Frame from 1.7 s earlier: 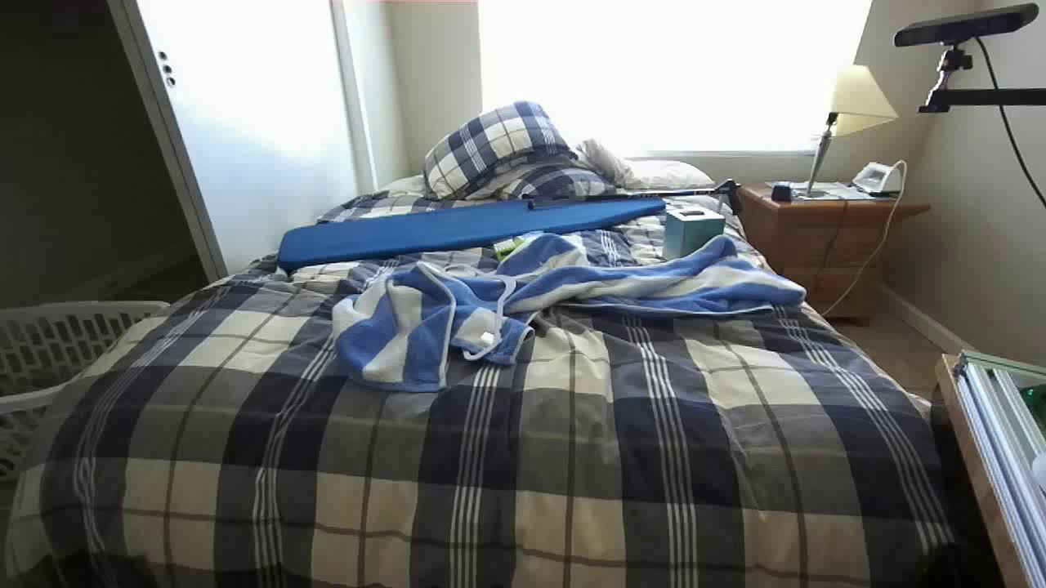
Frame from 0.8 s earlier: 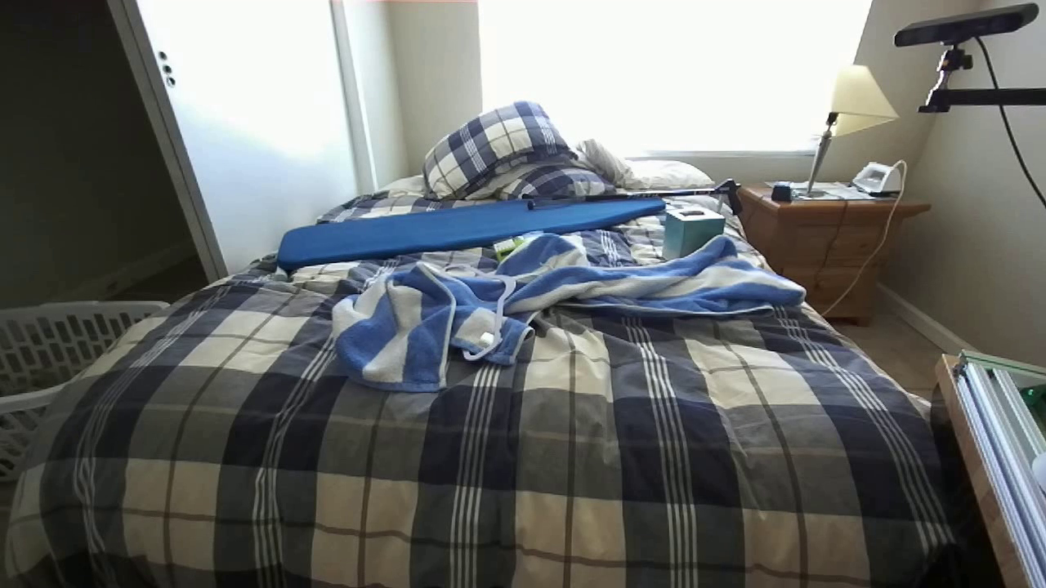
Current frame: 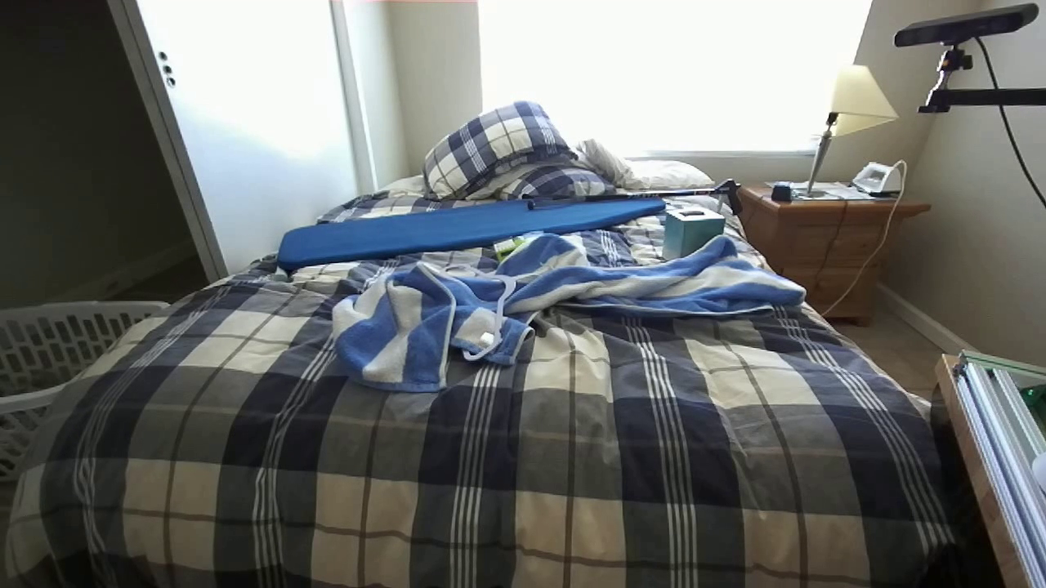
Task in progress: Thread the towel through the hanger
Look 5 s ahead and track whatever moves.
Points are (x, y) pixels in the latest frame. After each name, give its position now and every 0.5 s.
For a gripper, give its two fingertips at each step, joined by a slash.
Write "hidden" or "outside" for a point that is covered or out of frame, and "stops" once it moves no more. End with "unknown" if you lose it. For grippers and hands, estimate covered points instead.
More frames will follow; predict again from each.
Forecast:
gripper: outside outside outside (786, 2)/outside (693, 69)/(663, 61) (693, 61)/(664, 52) (672, 86)/(636, 74) (618, 143)/(583, 128) (585, 195)/(549, 186) (581, 194)/(546, 186) (579, 224)/(544, 218)

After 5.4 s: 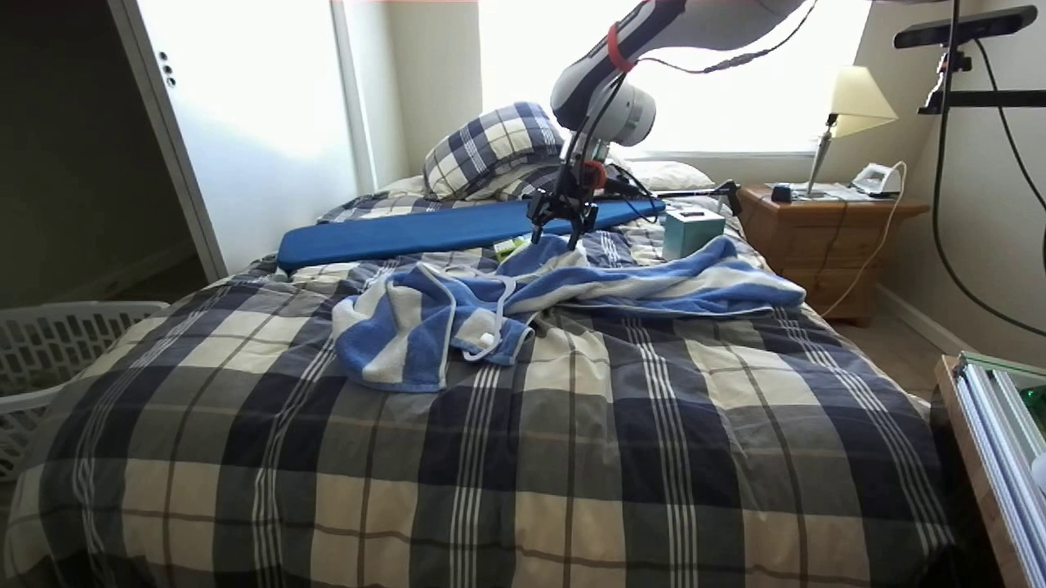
gripper: (570, 250)/(536, 245) (559, 266)/(526, 261) (549, 275)/(521, 269) (541, 271)/(529, 268) (532, 258)/(531, 258) (540, 246)/(538, 246) (553, 249)/(551, 249) (559, 251)/(539, 248) (573, 254)/(535, 249) (568, 267)/(544, 264) (561, 265)/(544, 262)

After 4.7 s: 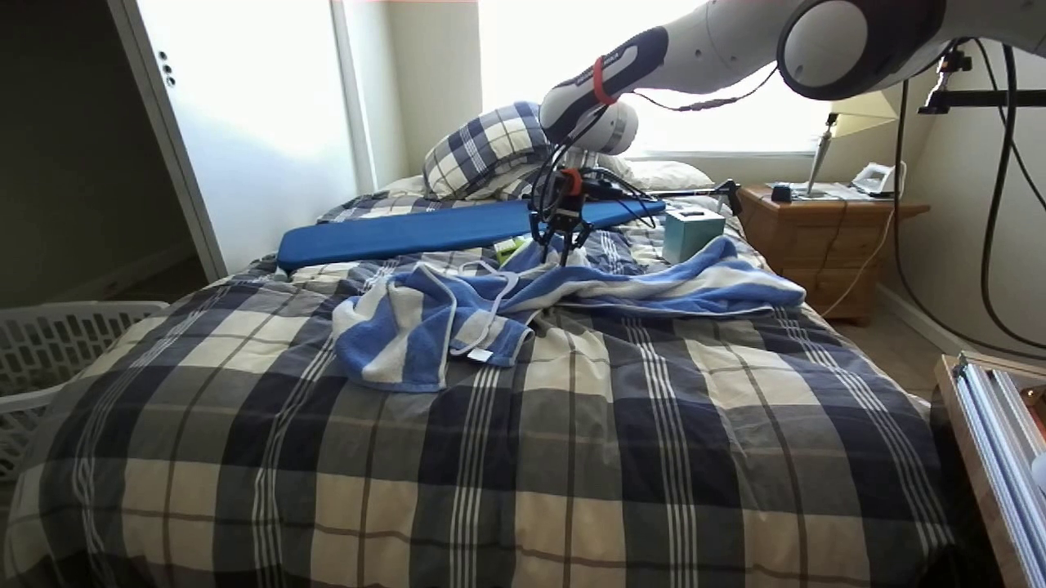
white plastic hanger: (472, 302) (472, 302) (469, 300) (467, 298) (466, 297) (466, 295) (476, 287) (499, 286) (501, 287) (505, 288) (517, 288)
gripper: (563, 267)/(544, 264) (562, 267)/(545, 264) (555, 266)/(537, 262) (538, 253)/(524, 248) (532, 252)/(521, 247) (526, 245)/(525, 244) (545, 226)/(543, 226) (573, 226)/(571, 226) (577, 208)/(575, 208) (551, 218)/(549, 218) (592, 205)/(591, 205)

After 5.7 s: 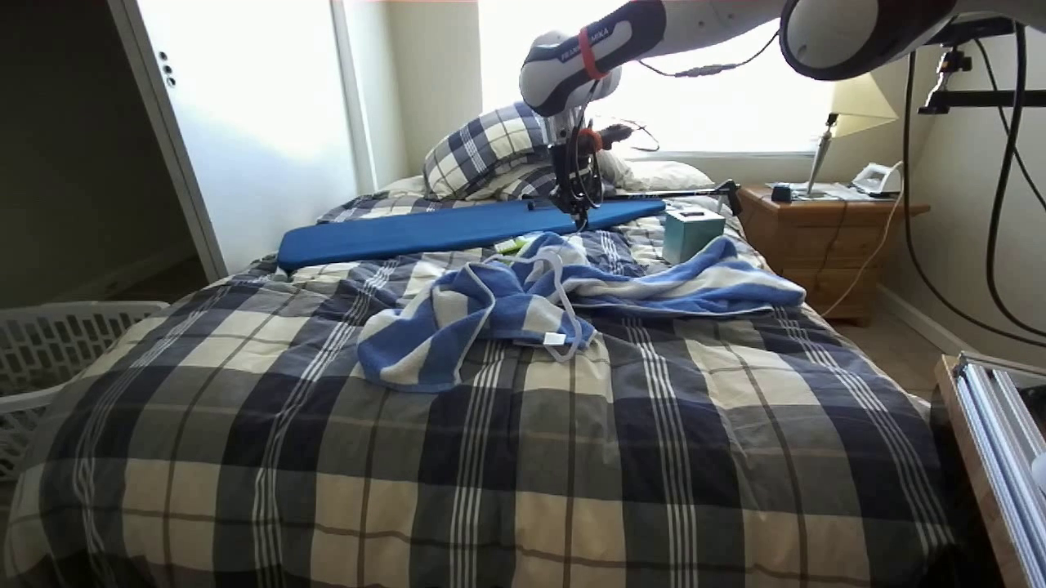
gripper: (584, 228)/(583, 229) (605, 226)/(604, 227) (612, 228)/(610, 229) (617, 226)/(605, 237) (603, 215)/(573, 228) (566, 222)/(533, 226) (561, 233)/(531, 236) (546, 279)/(523, 286) (540, 306)/(522, 316) (532, 309)/(524, 312) (522, 283)/(521, 283)

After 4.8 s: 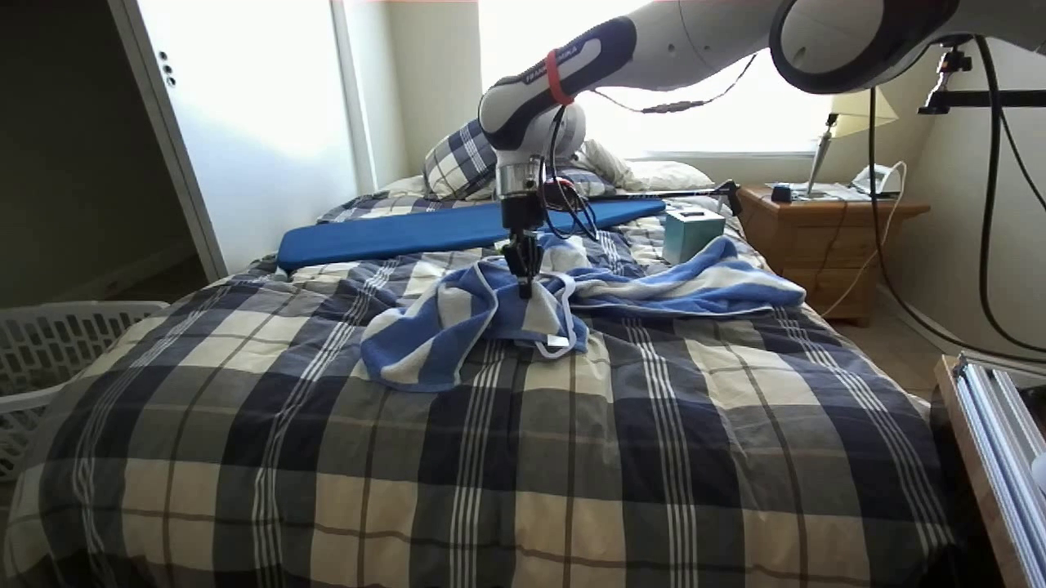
blue and white striped towel: (561, 299) (555, 292) (543, 284) (530, 279) (519, 274) (514, 275) (522, 290) (529, 304) stops
white plastic hanger: (541, 296) (528, 292) (513, 314) (507, 314) (508, 319) (510, 319) (513, 323) stops
gripper: (530, 300)/(528, 300) (496, 253)/(495, 253) (460, 226)/(459, 227) (425, 209)/(424, 210) (392, 191)/(392, 192) (373, 196)/(373, 197) (371, 224)/(371, 224) (389, 252)/(382, 252) (431, 255)/(405, 251) (495, 277)/(467, 284) (514, 284)/(482, 298)

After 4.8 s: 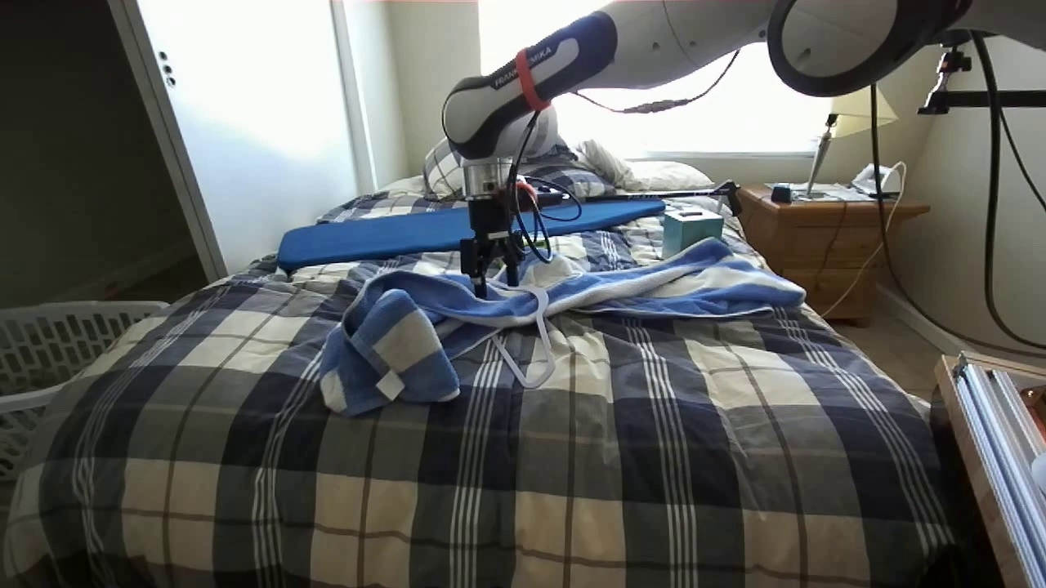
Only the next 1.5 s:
gripper: (514, 287)/(484, 299) (517, 275)/(481, 290) (542, 281)/(498, 293) (574, 285)/(524, 295)

